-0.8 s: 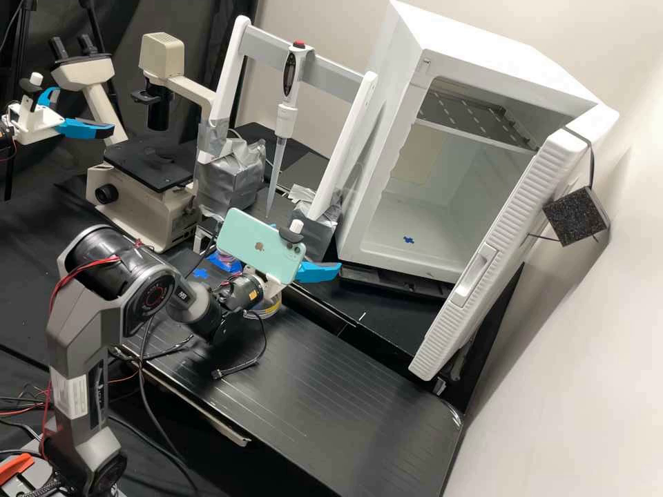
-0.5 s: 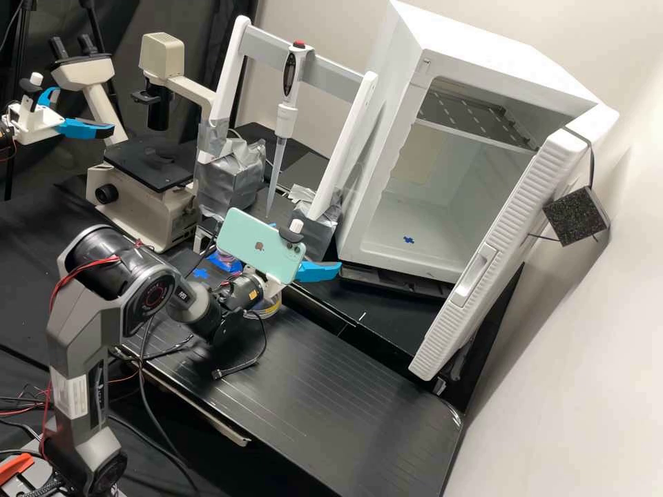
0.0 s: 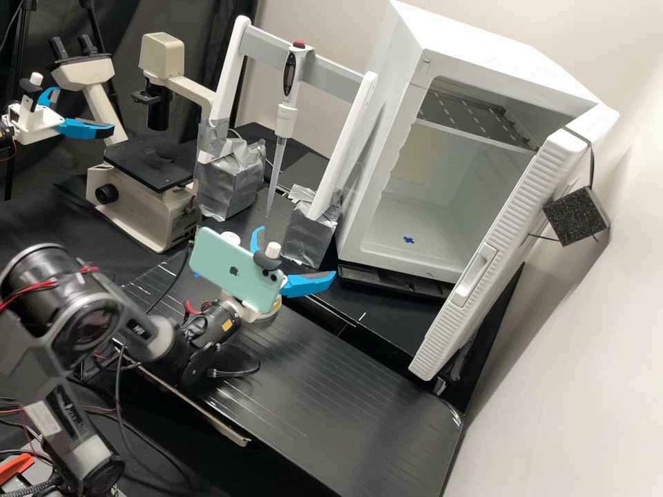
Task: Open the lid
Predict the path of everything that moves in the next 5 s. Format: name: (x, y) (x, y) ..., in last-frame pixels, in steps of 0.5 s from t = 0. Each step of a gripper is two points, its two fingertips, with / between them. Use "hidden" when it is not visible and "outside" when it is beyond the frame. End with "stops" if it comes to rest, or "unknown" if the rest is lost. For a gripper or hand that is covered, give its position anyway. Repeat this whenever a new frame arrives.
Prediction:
robot's right gripper: (330, 273)/(280, 239) (296, 281)/(240, 252) (296, 302)/(240, 274) (293, 307)/(239, 279) (299, 314)/(245, 284) (292, 307)/(254, 286) (286, 299)/(247, 279) (293, 308)/(239, 279) (289, 305)/(252, 283) (288, 302)/(250, 281) (286, 299)/(248, 278)

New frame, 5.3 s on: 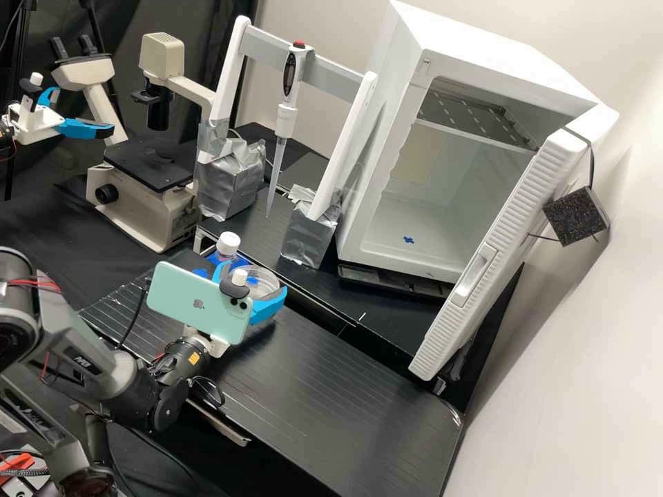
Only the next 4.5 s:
clear petri dish lid with blue cross: (254, 285) (293, 294) (308, 321) (303, 322) (306, 322) (308, 324) (307, 325) (307, 326) (305, 332) (305, 332)
robot's right gripper: (284, 294)/(244, 273) (319, 310)/(283, 279) (335, 345)/(304, 306) (332, 343)/(301, 308) (333, 342)/(301, 308) (337, 345)/(301, 306) (338, 342)/(307, 307) (338, 353)/(294, 305) (338, 355)/(295, 307) (350, 348)/(307, 291)

